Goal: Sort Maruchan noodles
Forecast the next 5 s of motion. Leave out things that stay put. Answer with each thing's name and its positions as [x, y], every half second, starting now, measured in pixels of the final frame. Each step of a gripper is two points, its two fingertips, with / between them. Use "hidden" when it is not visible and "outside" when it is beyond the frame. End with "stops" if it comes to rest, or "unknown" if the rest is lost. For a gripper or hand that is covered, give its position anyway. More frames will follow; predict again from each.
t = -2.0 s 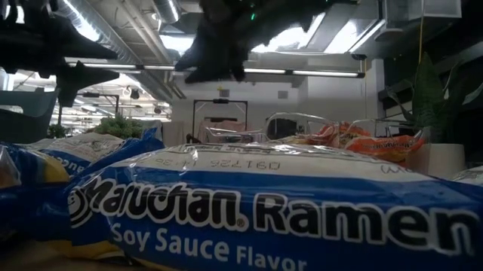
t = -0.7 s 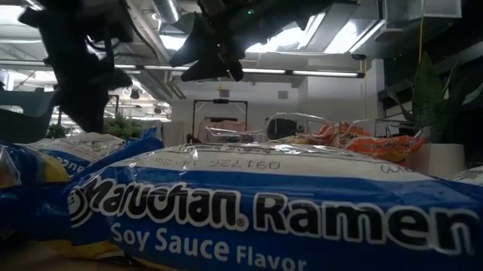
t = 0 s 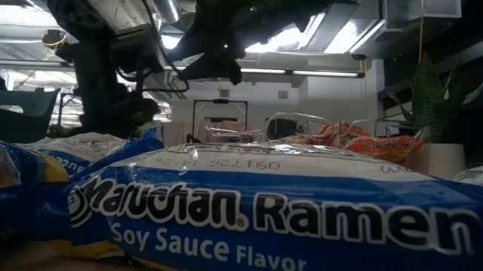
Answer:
robot's left gripper: [119, 172]/[119, 172] [143, 166]/[143, 166] [111, 136]/[111, 136] [100, 162]/[100, 162] [155, 169]/[155, 169] [168, 158]/[168, 158] [135, 150]/[135, 150] [134, 176]/[134, 176] [136, 175]/[136, 175] [163, 138]/[163, 138] [149, 169]/[149, 169]
robot's right gripper: [169, 59]/[178, 77] [194, 80]/[206, 100] [193, 76]/[205, 96] [191, 73]/[204, 94] [204, 80]/[218, 101] [255, 123]/[262, 129] [238, 111]/[247, 121] [233, 109]/[245, 118] [228, 106]/[234, 109] [230, 108]/[236, 110] [232, 110]/[236, 110]

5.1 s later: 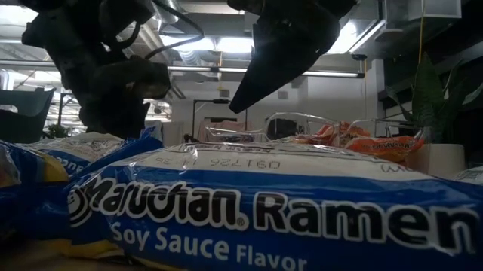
robot's left gripper: [145, 172]/[145, 172] [131, 190]/[131, 190] [142, 179]/[142, 179] [160, 158]/[160, 158] [157, 176]/[157, 176] [150, 188]/[150, 188] [148, 190]/[148, 190] stops
robot's right gripper: [232, 110]/[235, 109] [227, 112]/[235, 113] [220, 119]/[238, 126] [221, 121]/[239, 127] [221, 132]/[240, 138] [233, 140]/[255, 147] [238, 134]/[264, 144] [225, 165]/[253, 177] [237, 110]/[264, 126] [230, 133]/[266, 159] [212, 135]/[243, 170]

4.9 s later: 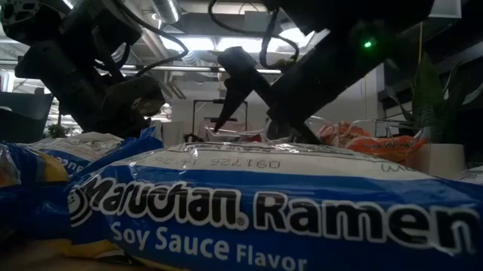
red ramen packet: [241, 154] [232, 154] [235, 138] [238, 123] [241, 108] [238, 126] [245, 134] [246, 139] [245, 145] stops
robot's left gripper: [145, 192]/[145, 192] [150, 190]/[150, 190] [159, 150]/[159, 150] [169, 16]/[169, 16] outside [161, 11]/[161, 11] [161, 12]/[161, 12] [159, 19]/[159, 19] [158, 31]/[158, 31] [156, 29]/[156, 29] outside
robot's right gripper: [217, 132]/[249, 167] [195, 150]/[218, 177] [192, 143]/[201, 155] [209, 69]/[216, 80] [238, 97]/[246, 104] [232, 121]/[240, 128] [232, 129]/[252, 141] [263, 122]/[282, 127] [264, 142]/[264, 142] [251, 127]/[254, 128] [336, 34]/[337, 39]

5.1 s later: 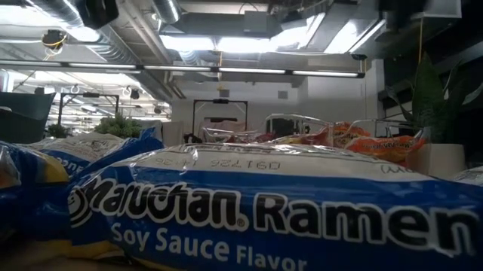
blue soy sauce ramen packet: [475, 197] [475, 197] [475, 197] [472, 196] [449, 183] [377, 129] [245, 27] hidden [9, 19] [10, 58] [8, 49]
robot's left gripper: outside outside outside [234, 47]/[234, 47] [240, 54]/[240, 54] outside outside outside outside outside outside
robot's right gripper: [389, 23]/[387, 30] outside outside outside [451, 177]/[463, 188] [353, 120]/[356, 123] [214, 25]/[216, 29] outside outside outside outside

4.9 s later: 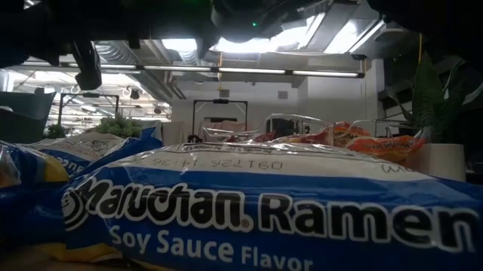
blue soy sauce ramen packet: [274, 214] [274, 214] [274, 214] [274, 214] [277, 212] [306, 212] [313, 213] [294, 215] stops
blue soy sauce ramen packet: [88, 167] [88, 167] [88, 167] [88, 167] [88, 167] [90, 170] [91, 149] [91, 111] [57, 95] [24, 78] [8, 83]
robot's right gripper: outside outside [139, 120]/[159, 137] [121, 88]/[135, 86] [82, 130]/[125, 108] [100, 186]/[136, 149] [135, 181]/[147, 171] [117, 85]/[117, 85] outside outside outside

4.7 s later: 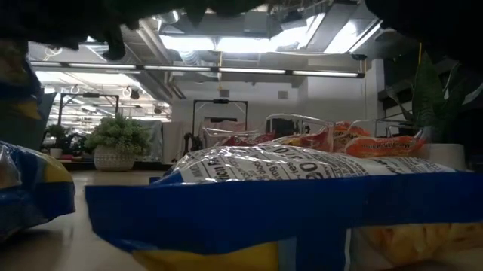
blue soy sauce ramen packet: [294, 215] [294, 215] [294, 215] [294, 215] [294, 215] [294, 215] [294, 215] [294, 215] [291, 212] [275, 202] [238, 184]
blue soy sauce ramen packet: [11, 72] [6, 90] [3, 105] [3, 105] [3, 105] [3, 105] hidden hidden hidden hidden hidden
robot's right gripper: outside outside outside outside outside outside outside [154, 25]/[158, 54] [465, 11]/[307, 79] [387, 250]/[297, 177] [272, 211]/[263, 180]

